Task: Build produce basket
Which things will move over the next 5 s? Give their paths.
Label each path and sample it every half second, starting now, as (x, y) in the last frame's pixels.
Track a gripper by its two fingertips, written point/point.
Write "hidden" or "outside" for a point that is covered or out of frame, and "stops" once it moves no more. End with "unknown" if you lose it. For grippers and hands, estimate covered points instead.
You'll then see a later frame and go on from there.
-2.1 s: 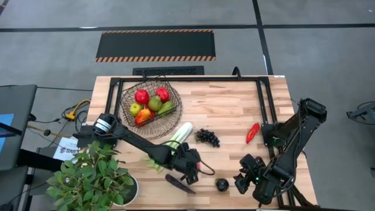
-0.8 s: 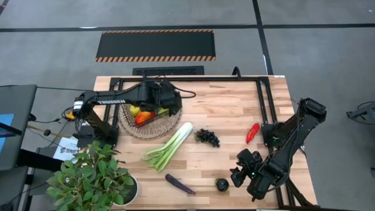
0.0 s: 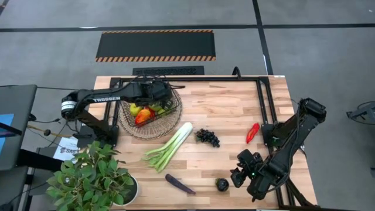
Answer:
robot's left gripper: (157, 92)/(164, 97) (154, 98)/(163, 105) (154, 99)/(164, 107) (177, 97)/(185, 107) (194, 122)/(199, 134) (197, 127)/(202, 139) (199, 129)/(204, 141) (201, 132)/(206, 143) (201, 126)/(204, 140) (202, 114)/(205, 128) (194, 122)/(197, 136)
robot's right gripper: (230, 171)/(237, 164) (230, 171)/(237, 165) (230, 171)/(237, 165) (229, 172)/(236, 166) (231, 172)/(238, 166) (232, 176)/(238, 169) (229, 174)/(235, 166) (230, 175)/(235, 167) (225, 175)/(231, 168) (219, 172)/(225, 166) (217, 168)/(222, 160)

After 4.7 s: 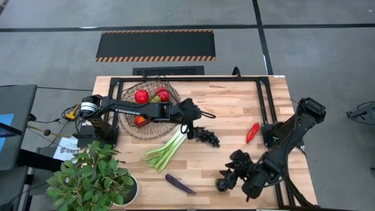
robot's left gripper: (202, 114)/(205, 127) (195, 122)/(200, 136) (194, 127)/(202, 138) (199, 120)/(204, 133) (204, 129)/(204, 142) (201, 132)/(201, 140) (206, 133)/(206, 133) (195, 104)/(196, 104) (179, 88)/(180, 88) (173, 94)/(174, 94) (163, 99)/(169, 99)
robot's right gripper: (219, 171)/(225, 165) (215, 165)/(219, 155) (215, 168)/(219, 158) (221, 178)/(225, 168) (216, 183)/(222, 175) (213, 182)/(219, 175) (220, 185)/(225, 177) (226, 183)/(230, 174) stops

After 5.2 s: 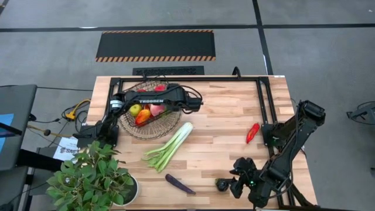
robot's left gripper: (164, 97)/(172, 97) (170, 91)/(181, 93) (189, 89)/(199, 95) (220, 103)/(227, 112) (221, 128)/(224, 140) (212, 143)/(218, 154) (228, 108)/(234, 119) (221, 101)/(226, 110) (200, 118)/(204, 127) (191, 117)/(194, 128) (186, 124)/(189, 136)
robot's right gripper: (224, 181)/(230, 173) (225, 180)/(230, 172) (229, 185)/(234, 177) (236, 191)/(241, 183) (234, 182)/(238, 172) (232, 175)/(232, 163) (231, 178)/(236, 170) (228, 172)/(236, 171) (239, 135)/(250, 136) (246, 120)/(256, 121) (250, 130)/(259, 133)

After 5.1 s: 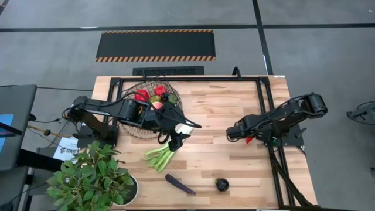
red chili pepper: (253, 132) (250, 131) (229, 125) (220, 119) (211, 116) (203, 120) (203, 120) (199, 117) (188, 109) (163, 92) hidden
robot's left gripper: (186, 123)/(189, 135) (185, 121)/(189, 134) (187, 114)/(189, 127) (197, 118)/(196, 130) (202, 112)/(201, 123) (206, 112)/(205, 122) (208, 116)/(207, 123) (208, 117)/(208, 121) (195, 104)/(196, 107) (164, 84)/(167, 87) (156, 88)/(160, 90)
robot's right gripper: (248, 131)/(258, 134) (245, 134)/(249, 136) (228, 130)/(230, 130) (211, 120)/(212, 118) (208, 124)/(209, 121) (201, 127)/(202, 125) (201, 127)/(202, 125) (200, 129)/(202, 126) (202, 141)/(206, 129) (209, 154)/(212, 141) (209, 153)/(212, 140)

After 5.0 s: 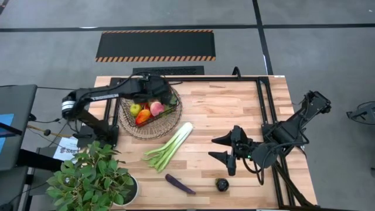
pink peach: (156, 108) (156, 108) (156, 108) (156, 108) hidden hidden (166, 111) stops
bunch of black grapes: (168, 98) (168, 98) (168, 98) (169, 99) (174, 100) stops
red chili pepper: hidden (148, 93) (146, 100) (143, 105) hidden hidden (149, 112) stops
dark round mangosteen: (222, 185) (222, 185) (222, 185) (222, 185) (222, 185) (222, 185) (222, 185) (219, 182) (206, 171) (198, 165) (197, 165)
robot's left gripper: (156, 88)/(160, 90) (151, 88)/(155, 89) (145, 95)/(148, 98) (142, 99)/(148, 105) (158, 104)/(166, 112) (179, 119)/(183, 129) (190, 146)/(192, 159) (199, 162)/(201, 174) (198, 159)/(200, 171) (194, 151)/(194, 163) (199, 157)/(197, 169)
robot's right gripper: (209, 153)/(212, 140) (210, 155)/(214, 143) (211, 154)/(215, 142) (211, 154)/(215, 142) (213, 160)/(217, 148) (227, 172)/(232, 164) (229, 195)/(233, 183) (223, 195)/(227, 184) (206, 179)/(210, 167) (202, 177)/(205, 166) (205, 181)/(209, 170)

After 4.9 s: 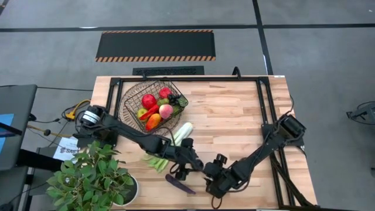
dark round mangosteen: (197, 165) (197, 165) (196, 165) (196, 165) (203, 164) (221, 147) (231, 136) (218, 119) (173, 91) (165, 95) (166, 107)
robot's left gripper: (198, 158)/(196, 170) (202, 159)/(200, 170) (200, 159)/(198, 169) (199, 160)/(198, 169) (205, 158)/(205, 167) (222, 141)/(225, 150) (231, 130)/(235, 139) (232, 104)/(235, 111) (168, 63)/(177, 68) (158, 75)/(166, 81) (151, 94)/(158, 99)
robot's right gripper: (204, 179)/(208, 168) (208, 184)/(213, 173) (209, 184)/(214, 174) (209, 185)/(215, 175) (219, 193)/(225, 183) (226, 196)/(233, 188) (226, 195)/(233, 186) (225, 195)/(231, 185) (224, 192)/(231, 183) (220, 186)/(227, 178) (221, 187)/(228, 179)

